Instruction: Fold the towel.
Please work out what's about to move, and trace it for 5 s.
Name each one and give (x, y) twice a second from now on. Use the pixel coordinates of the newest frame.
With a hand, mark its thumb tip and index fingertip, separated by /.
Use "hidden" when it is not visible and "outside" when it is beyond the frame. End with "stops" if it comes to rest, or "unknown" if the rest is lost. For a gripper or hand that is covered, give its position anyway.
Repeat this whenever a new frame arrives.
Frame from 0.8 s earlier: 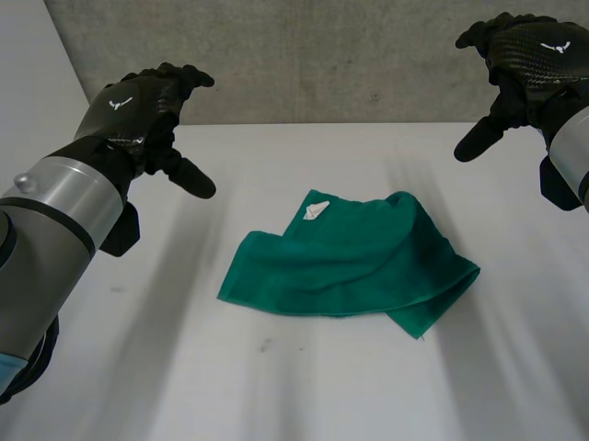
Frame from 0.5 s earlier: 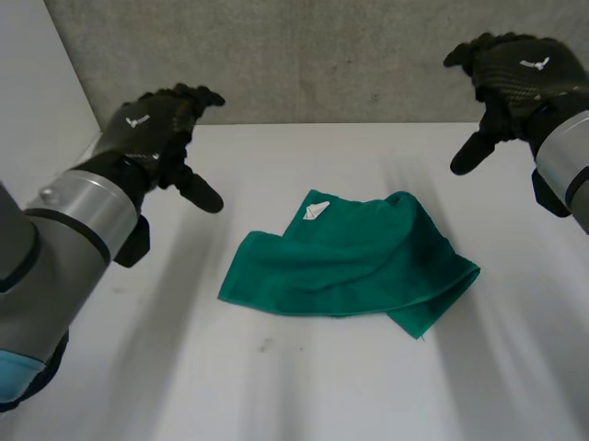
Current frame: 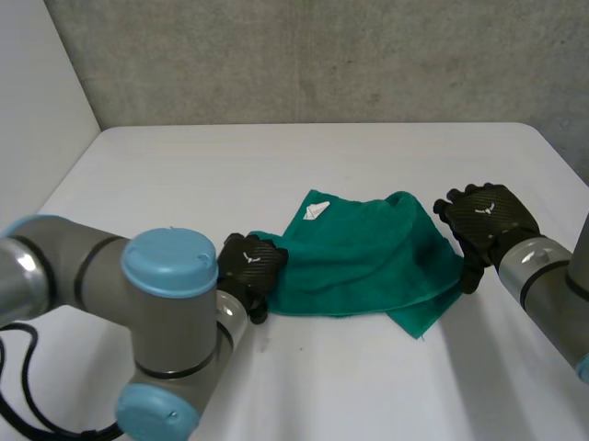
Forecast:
green towel: (355, 261) (355, 261) (355, 260) (354, 259) (356, 257) (357, 257) (368, 252) (379, 246) (370, 181) (361, 116) (354, 83)
left hand: (259, 320)/(284, 256) (264, 312)/(286, 254) (256, 313)/(278, 254) (248, 316)/(270, 255) (255, 295)/(272, 248) (257, 285)/(273, 243) (263, 310)/(279, 252) (269, 334)/(284, 261) (239, 225)/(252, 173) (210, 117)/(221, 84) (185, 52)/(193, 35)
right hand: (467, 290)/(437, 210) (471, 297)/(445, 219) (470, 300)/(443, 222) (467, 305)/(441, 227) (466, 311)/(439, 233) (467, 308)/(442, 231) (460, 258)/(445, 209) (453, 208)/(447, 186) (469, 138)/(462, 121) (484, 69)/(476, 55) (495, 42)/(485, 26)

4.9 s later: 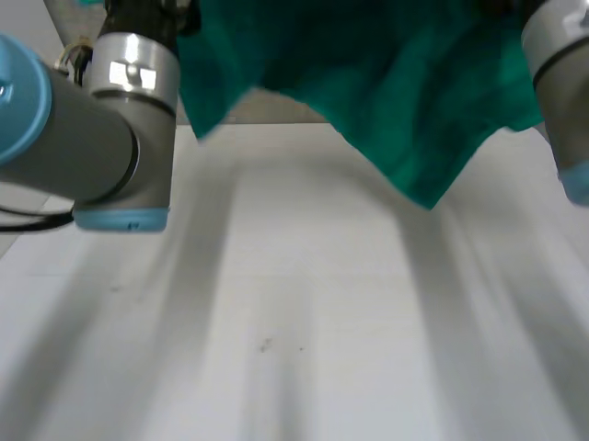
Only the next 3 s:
green towel: (354, 64) (352, 159) (351, 255) (347, 248) (341, 240) (327, 204) (319, 150)
left hand: (187, 29)/(195, 14) (175, 143)/(184, 122) (164, 257)/(173, 230) (157, 260)/(167, 234) (148, 263)/(159, 239) (139, 186)/(150, 160) (146, 160)/(155, 135)
right hand: (497, 13)/(488, 2) (485, 157)/(473, 124) (472, 301)/(459, 246) (494, 278)/(483, 239) (527, 239)/(518, 219) (537, 169)/(523, 144) (504, 145)/(493, 121)

